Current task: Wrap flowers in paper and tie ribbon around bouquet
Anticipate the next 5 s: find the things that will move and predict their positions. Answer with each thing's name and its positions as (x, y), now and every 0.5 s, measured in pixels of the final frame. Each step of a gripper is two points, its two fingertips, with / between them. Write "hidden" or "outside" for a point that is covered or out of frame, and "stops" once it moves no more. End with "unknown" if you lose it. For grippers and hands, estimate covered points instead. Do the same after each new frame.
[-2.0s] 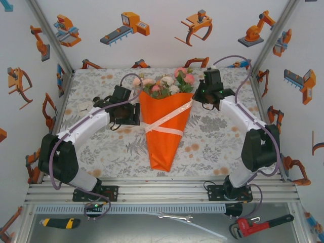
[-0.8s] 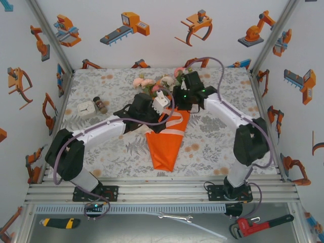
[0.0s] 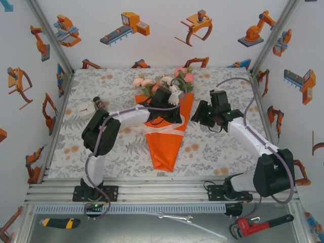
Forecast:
cream ribbon: (157, 129) (149, 125) (148, 126) (148, 126) (149, 129) (150, 133) (152, 136) stops
robot's left gripper: (183, 114)/(183, 115) (161, 101)/(161, 101) (152, 109)/(152, 109) (152, 110)/(152, 110) (163, 111)/(163, 111) (165, 122)/(165, 122) (166, 125)/(166, 125) (164, 126)/(166, 127) (157, 115)/(164, 118) (152, 110)/(161, 110) (162, 113)/(162, 113)
robot's right gripper: (197, 113)/(204, 116) (178, 117)/(185, 115) (163, 125)/(169, 120) (162, 131)/(164, 129) (162, 123)/(162, 123) (167, 123)/(170, 120) (174, 124)/(181, 122) (174, 134)/(180, 133) (180, 132)/(189, 130) (189, 135)/(193, 137) (190, 132)/(190, 132)

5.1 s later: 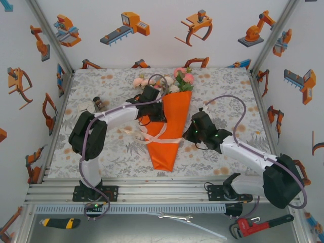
cream ribbon: (153, 137) (155, 137) (155, 137) (156, 136) (156, 135) (156, 135) (156, 134) (159, 133) stops
robot's left gripper: (165, 114)/(165, 114) (175, 126)/(179, 126) (166, 117)/(173, 119) (172, 124)/(173, 125) (172, 119)/(172, 119) (172, 118)/(172, 118) (173, 119)/(173, 119) (169, 116)/(169, 116) (154, 112)/(160, 114) (115, 129)/(123, 124) (107, 131)/(114, 124)
robot's right gripper: (189, 129)/(189, 129) (188, 120)/(188, 120) (186, 119)/(186, 119) (184, 117)/(184, 117) (185, 123)/(188, 125) (183, 125)/(188, 131) (184, 123)/(187, 127) (188, 121)/(188, 121) (215, 116)/(215, 116) (211, 118)/(211, 118) (210, 118)/(210, 118)

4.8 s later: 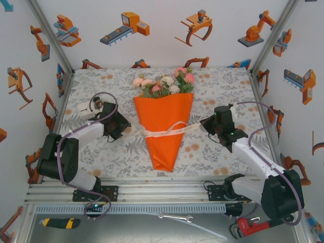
robot's left gripper: (115, 129)/(122, 122) (103, 134)/(111, 128) (108, 127)/(108, 127) (87, 126)/(87, 126) (111, 140)/(116, 132) (117, 135)/(117, 132) (94, 132)/(94, 132) (80, 138)/(80, 138) (79, 143)/(79, 143) (97, 114)/(109, 107) (132, 114)/(143, 126)
robot's right gripper: (210, 118)/(210, 118) (210, 118)/(210, 118) (215, 116)/(215, 116) (226, 113)/(226, 113) (222, 111)/(222, 111) (221, 110)/(221, 110) (230, 113)/(230, 113) (245, 123)/(245, 123) (253, 130)/(253, 130) (243, 106)/(248, 115) (184, 130)/(190, 122)

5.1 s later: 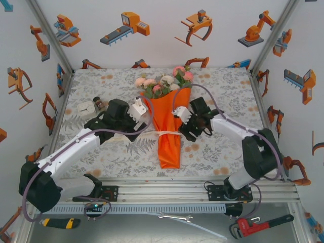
flower bouquet in orange paper: (167, 112) (167, 112) (167, 112) (168, 104) (168, 101) (170, 104) stops
cream ribbon: (165, 133) (165, 133) (166, 133) (166, 125) (167, 125) (170, 128) stops
robot's left gripper: (131, 115)/(142, 127) (134, 120)/(144, 133) (146, 122)/(156, 134) (146, 125)/(146, 125) (133, 122)/(133, 122) (136, 119)/(145, 121) (116, 113)/(130, 114) (121, 126)/(133, 132) (130, 134)/(136, 140) (137, 131)/(137, 131) (156, 104)/(156, 104)
robot's right gripper: (184, 135)/(189, 126) (179, 130)/(179, 130) (173, 127)/(173, 127) (188, 113)/(188, 113) (209, 118)/(209, 118) (210, 118)/(216, 122) (204, 123)/(213, 125) (205, 127)/(205, 127) (205, 121)/(205, 121) (205, 119)/(205, 119) (198, 116)/(198, 116)

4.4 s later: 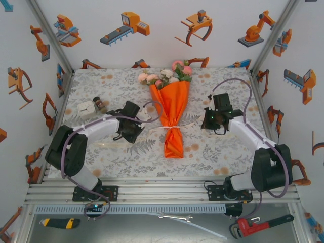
robot's left gripper: (138, 135)/(138, 135) (152, 105)/(152, 105) (159, 108)/(159, 108) (164, 113)/(164, 113) (164, 113)/(164, 113) (169, 113)/(169, 113) (169, 113)/(169, 113) (166, 112)/(166, 112) (166, 110)/(166, 110) (142, 100)/(155, 101) (139, 118)/(149, 114)
robot's right gripper: (205, 120)/(205, 120) (201, 116)/(201, 116) (194, 113)/(194, 113) (160, 101)/(161, 102) (170, 88)/(177, 91) (148, 102)/(155, 103) (158, 107)/(165, 108) (172, 115)/(180, 112) (167, 111)/(171, 107) (173, 113)/(173, 113) (175, 114)/(175, 114)

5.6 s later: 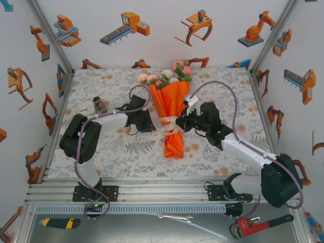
robot's left gripper: (148, 124)/(152, 122) (153, 114)/(153, 114) (179, 129)/(183, 127) (162, 114)/(171, 115) (149, 110)/(156, 105) (162, 112)/(163, 111) (161, 112)/(161, 112) (160, 112)/(160, 112) (147, 111)/(147, 111) (137, 118)/(138, 118) (131, 118)/(138, 115)
robot's right gripper: (175, 114)/(175, 114) (177, 105)/(177, 105) (179, 108)/(179, 108) (179, 108)/(179, 108) (171, 113)/(171, 113) (168, 115)/(168, 115) (178, 115)/(182, 115) (179, 134)/(184, 136) (181, 125)/(181, 125) (183, 121)/(183, 121) (176, 124)/(176, 124)

